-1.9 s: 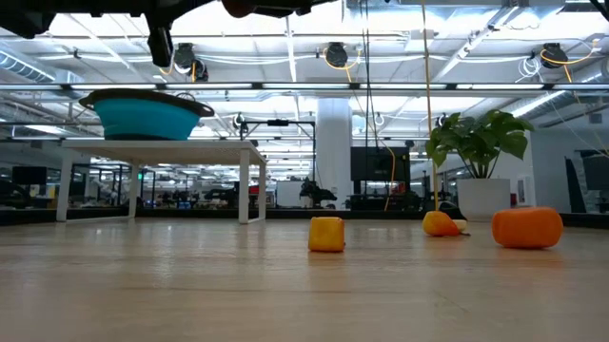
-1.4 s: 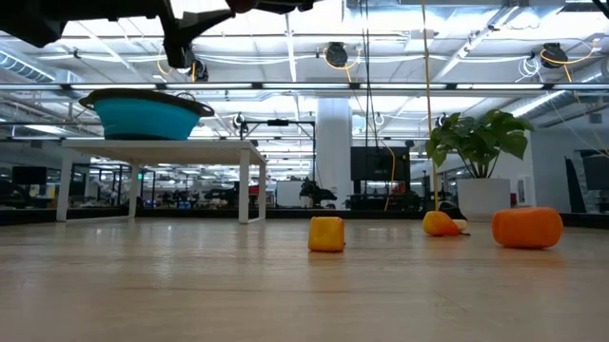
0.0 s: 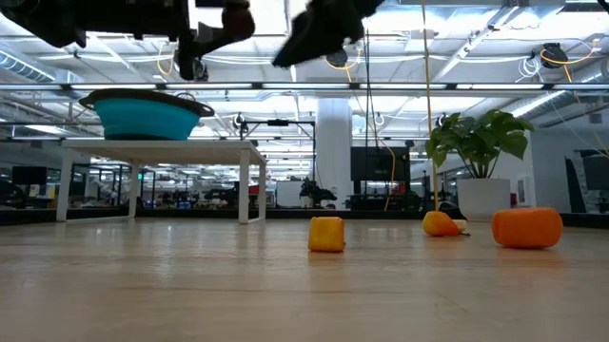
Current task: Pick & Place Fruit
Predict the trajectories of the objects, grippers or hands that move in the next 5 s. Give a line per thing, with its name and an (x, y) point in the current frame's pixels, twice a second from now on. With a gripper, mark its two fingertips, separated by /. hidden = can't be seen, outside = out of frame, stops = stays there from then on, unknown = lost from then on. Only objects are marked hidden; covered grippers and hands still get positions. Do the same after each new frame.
dark red round fruit: (238, 23) (201, 54) (180, 69) (165, 77) hidden hidden hidden hidden hidden hidden hidden
robot's left gripper: (248, 28)/(249, 3) (203, 58)/(211, 45) (183, 73)/(194, 64) (167, 78)/(180, 75) (150, 97)/(164, 97) (145, 107)/(157, 109) (148, 115)/(157, 119) (144, 97)/(160, 102) (163, 59)/(180, 49) (195, 8)/(198, 2) outside
robot's right gripper: (283, 67)/(275, 65) (306, 80)/(301, 80) (324, 44)/(324, 45) (351, 31)/(351, 31) (386, 15)/(386, 15) (412, 1)/(412, 1) (411, 4)/(411, 4) (412, 4)/(412, 4) (412, 4)/(411, 4) outside (431, 13)/(431, 13)

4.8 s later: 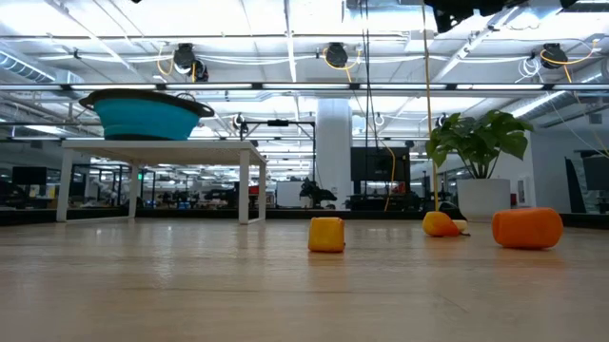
yellow-red pear: (440, 224) (440, 224) (440, 224) (440, 224) (440, 224) (440, 224) (415, 174) (373, 91) (353, 11) hidden hidden
robot's left gripper: outside outside (167, 9)/(167, 8) (140, 10)/(140, 9) (124, 18)/(124, 17) (120, 22)/(120, 21) (120, 20)/(120, 19) outside outside outside outside
robot's right gripper: outside (432, 41)/(432, 41) (446, 125)/(439, 126) (460, 191)/(440, 189) (453, 227)/(428, 219) (443, 228)/(425, 222) (443, 238)/(430, 234) (377, 122)/(373, 125) outside outside outside

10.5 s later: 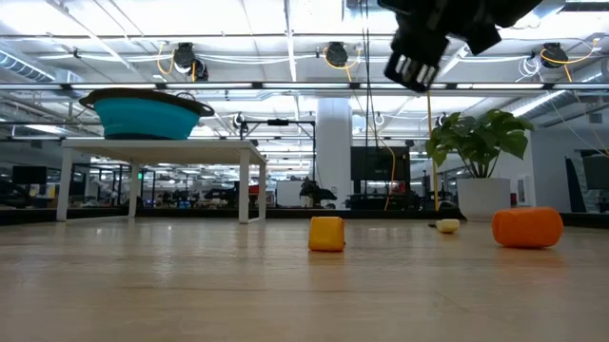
yellow-red pear: hidden (272, 19) (195, 50) (134, 68) hidden hidden hidden hidden hidden hidden hidden
robot's left gripper: outside (274, 22)/(277, 20) (197, 49)/(203, 49) (132, 67)/(140, 67) (123, 91)/(131, 89) (118, 98)/(126, 97) (118, 100)/(136, 95) (159, 66)/(174, 53) (197, 23)/(201, 13) outside outside
robot's right gripper: outside/(399, 17) (428, 57)/(415, 81) (402, 80)/(402, 81) (386, 89)/(386, 89) (385, 90)/(385, 90) (385, 90)/(384, 90) (385, 90)/(384, 90) (402, 81)/(401, 81) (501, 124)/(501, 124) (548, 131)/(542, 132) (576, 168)/(518, 171)

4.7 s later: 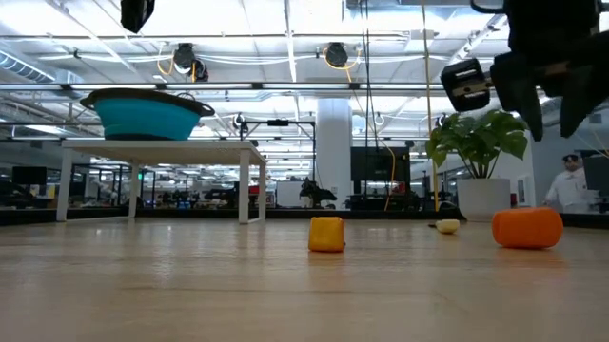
orange fruit: (527, 228) (527, 228) (527, 228) (517, 222) (460, 162) (373, 59) (317, 4) (295, 0) (290, 0) (285, 2) (264, 10)
robot's left gripper: outside outside outside outside outside (235, 6)/outside (255, 16)/outside (264, 18)/outside (284, 18)/outside (290, 11)/outside outside
robot's right gripper: (556, 138)/(535, 141) (579, 180)/(502, 180) (571, 219)/(486, 214) (542, 246)/(478, 239) (486, 188)/(458, 191) (355, 49)/(349, 59) (313, 10)/(316, 10) outside outside outside (287, 8)/(294, 7)

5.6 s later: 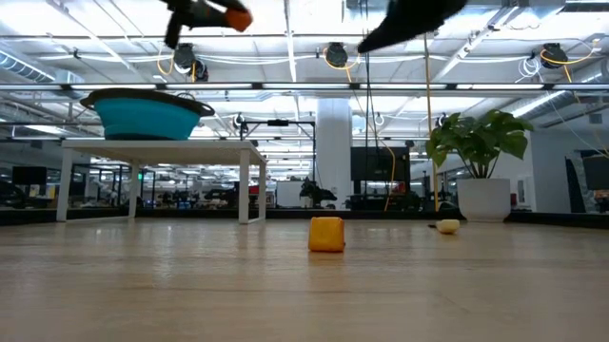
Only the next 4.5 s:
orange fruit: (238, 18) (207, 47) (176, 77) (168, 90) hidden hidden hidden hidden hidden hidden
robot's left gripper: (244, 20)/(248, 10) (189, 49)/(196, 45) (176, 79)/(184, 77) (172, 94)/(180, 92) (167, 99)/(183, 94) (197, 53)/(207, 41) (208, 0)/outside outside outside (304, 51)/(304, 51)
robot's right gripper: (361, 50)/(360, 52) (402, 48)/(401, 51) (424, 54)/(424, 54) (462, 53)/(462, 53) (468, 54)/(468, 54) (455, 56)/(455, 56) (424, 74)/(424, 74) (415, 75)/(415, 75) (420, 62)/(420, 62) (467, 36)/(467, 36)

